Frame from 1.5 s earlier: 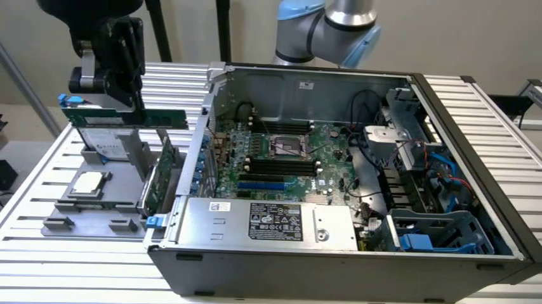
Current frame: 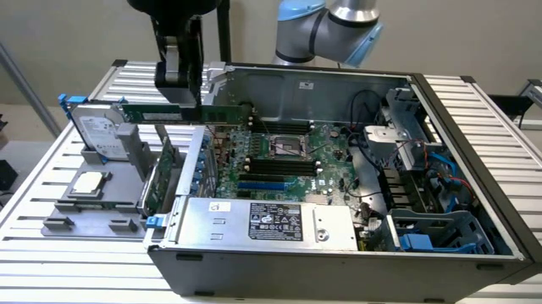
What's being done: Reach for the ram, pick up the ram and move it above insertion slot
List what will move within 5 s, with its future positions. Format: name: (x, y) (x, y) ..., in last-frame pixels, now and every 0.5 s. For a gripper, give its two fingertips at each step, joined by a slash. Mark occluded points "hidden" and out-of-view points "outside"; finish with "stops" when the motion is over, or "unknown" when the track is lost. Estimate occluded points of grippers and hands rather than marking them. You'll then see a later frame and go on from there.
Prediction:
green RAM stick: (185, 114) (204, 110) (222, 107) (235, 103) (246, 101) (256, 101) (267, 104) (279, 108) (284, 107) (287, 106) (290, 105)
gripper: (195, 115)/(195, 118) (214, 113)/(214, 115) (230, 109)/(230, 111) (242, 105)/(242, 107) (252, 103)/(252, 104) (263, 103)/(263, 105) (275, 106)/(275, 108) (284, 110)/(285, 111) (289, 109)/(290, 111) (294, 109)/(295, 110) (297, 107)/(297, 108)

